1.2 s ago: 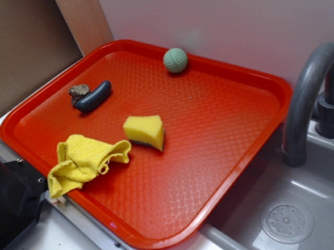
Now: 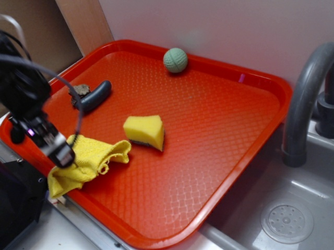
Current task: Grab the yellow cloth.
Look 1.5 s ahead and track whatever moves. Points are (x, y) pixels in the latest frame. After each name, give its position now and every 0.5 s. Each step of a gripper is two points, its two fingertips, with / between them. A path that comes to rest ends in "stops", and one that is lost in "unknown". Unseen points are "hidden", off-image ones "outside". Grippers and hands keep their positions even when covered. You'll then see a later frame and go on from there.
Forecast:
yellow cloth: (86, 163) (88, 154) (71, 96) (54, 38)
black robot gripper: (39, 149)/(62, 139) (65, 161)/(85, 149) (45, 98)/(61, 89) (26, 36)/(36, 30)

